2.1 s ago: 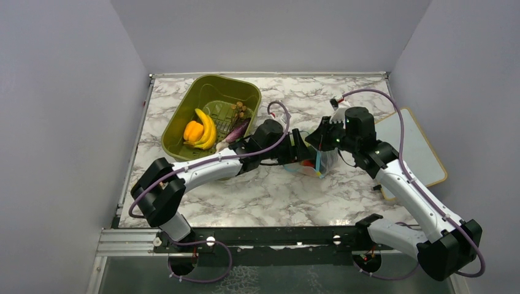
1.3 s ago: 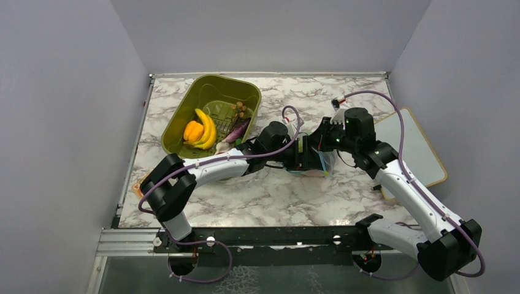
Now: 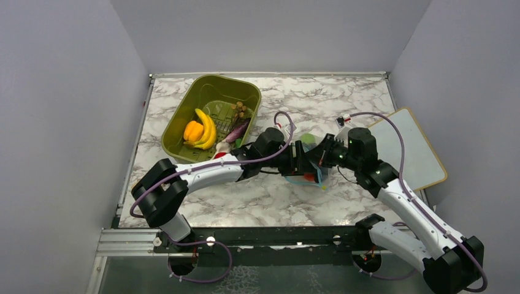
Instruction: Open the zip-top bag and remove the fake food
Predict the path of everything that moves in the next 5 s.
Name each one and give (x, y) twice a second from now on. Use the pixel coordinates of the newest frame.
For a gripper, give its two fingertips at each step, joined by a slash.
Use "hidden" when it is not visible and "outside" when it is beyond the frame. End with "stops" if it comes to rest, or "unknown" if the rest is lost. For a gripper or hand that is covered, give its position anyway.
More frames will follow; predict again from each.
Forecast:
red-orange peach: (309, 175) (310, 175) (306, 174) (302, 174) (298, 174) hidden hidden hidden hidden hidden (303, 175)
robot's left gripper: (305, 173)/(316, 171) (304, 179)/(315, 175) (291, 166)/(302, 162) (286, 165)/(297, 162) (291, 166)/(301, 166) (293, 177)/(303, 177) stops
robot's right gripper: (303, 155)/(304, 155) (303, 153)/(304, 154) (300, 142)/(304, 142) (311, 147)/(315, 147) (321, 166)/(324, 167) (304, 181)/(305, 181) (304, 176)/(305, 177) (306, 175)/(307, 175) (310, 175)/(311, 175) (309, 178)/(310, 179) (304, 165)/(310, 164)

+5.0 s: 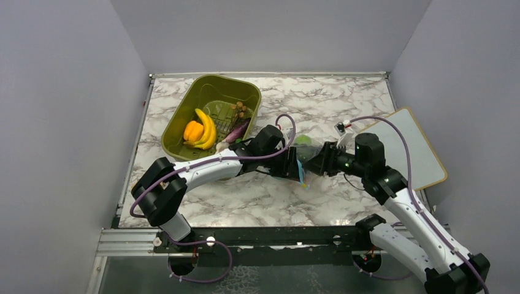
dark purple eggplant: (307, 167) (306, 167) (304, 167) (301, 167) (291, 172) (271, 161) hidden hidden hidden hidden (225, 113)
robot's left gripper: (294, 177)/(302, 178) (294, 177)/(302, 178) (293, 177)/(301, 177) (288, 173)/(296, 175) (271, 176)/(279, 181) (254, 166)/(262, 173) (226, 134)/(237, 138) (210, 116)/(220, 114) (219, 119)/(227, 115) (211, 118)/(230, 109) (221, 117)/(235, 111)
robot's right gripper: (303, 165)/(309, 164) (297, 165)/(303, 163) (300, 161)/(301, 161) (305, 159)/(306, 159) (309, 159)/(310, 159) (311, 158)/(311, 158) stops

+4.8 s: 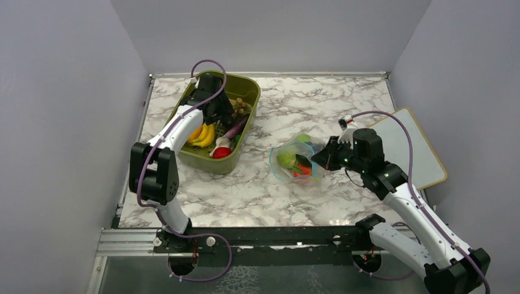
robot's left gripper: (218, 118)/(231, 112) (248, 125)/(262, 122) (283, 162)/(296, 161) (276, 153)/(289, 141) (280, 149)/(289, 135) (285, 143)/(286, 142) (283, 138)/(283, 138) stops
robot's right gripper: (312, 157)/(313, 157) (311, 158)/(312, 158) (309, 159)/(310, 159) (308, 161)/(309, 161) (306, 164)/(307, 163) (304, 163)/(308, 161) (300, 156)/(307, 148) (288, 150)/(293, 145) (286, 154)/(291, 148) (292, 150)/(295, 148) (294, 150)/(295, 149)

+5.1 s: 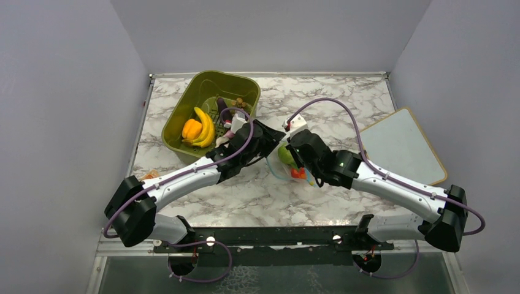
dark green avocado: hidden hidden hidden (304, 156) (305, 153) (301, 159) (298, 163) stops
red-orange peach: (298, 171) (297, 169) (297, 170) (297, 169) (296, 168) (290, 173) (286, 177) stops
robot's left gripper: (278, 140)/(283, 133) (273, 154)/(283, 147) (290, 159)/(298, 154) (294, 159)/(303, 153) (292, 158)/(303, 152) (296, 155)/(309, 150) (292, 160)/(307, 156) (289, 167)/(303, 163) (292, 169)/(305, 167) (290, 172)/(304, 166) (290, 174)/(300, 169)
robot's right gripper: (295, 149)/(296, 148) (294, 145)/(295, 144) (290, 145)/(291, 145) (289, 139)/(297, 137) (322, 129)/(325, 129) (312, 156)/(314, 156) (316, 158)/(317, 158) (311, 170)/(312, 170) (307, 174)/(308, 174) (306, 176)/(306, 177) (303, 176)/(303, 176)

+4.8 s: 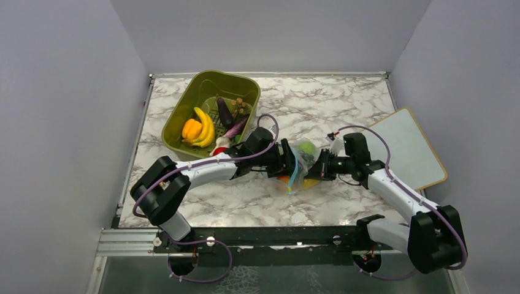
robot's left gripper: (290, 173)/(302, 168) (288, 171)/(297, 168) (284, 168)/(293, 166) (285, 169)/(299, 166) (286, 167)/(297, 164) (282, 166)/(294, 164) stops
robot's right gripper: (303, 176)/(304, 176) (303, 176)/(303, 176) (303, 176)/(304, 176) (302, 175)/(303, 175) (302, 172)/(303, 173) (303, 162)/(307, 162) (292, 158)/(296, 156) (286, 157)/(290, 156) (292, 155)/(292, 155) (297, 153)/(298, 153) (296, 147)/(300, 147)

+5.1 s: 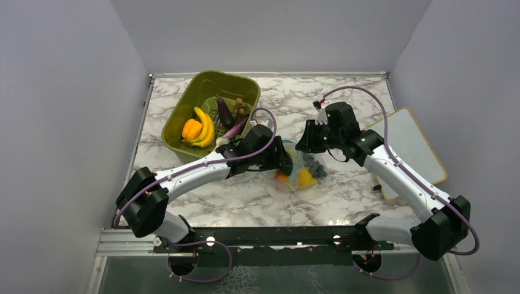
dark green avocado: (287, 165) (287, 165) (287, 165) (285, 164) (281, 161) (259, 130) (224, 106) (209, 104) stops
robot's left gripper: (280, 165)/(291, 163) (280, 165)/(291, 163) (279, 166)/(290, 164) (278, 166)/(290, 164) (274, 162)/(286, 160) (255, 134)/(267, 131) (221, 111)/(232, 105) (211, 102)/(220, 94) (209, 99)/(218, 93) (203, 105)/(217, 99) (199, 103)/(219, 94)
robot's right gripper: (296, 147)/(300, 147) (290, 151)/(296, 149) (285, 157)/(292, 155) (296, 152)/(300, 151) (302, 152)/(303, 152) stops

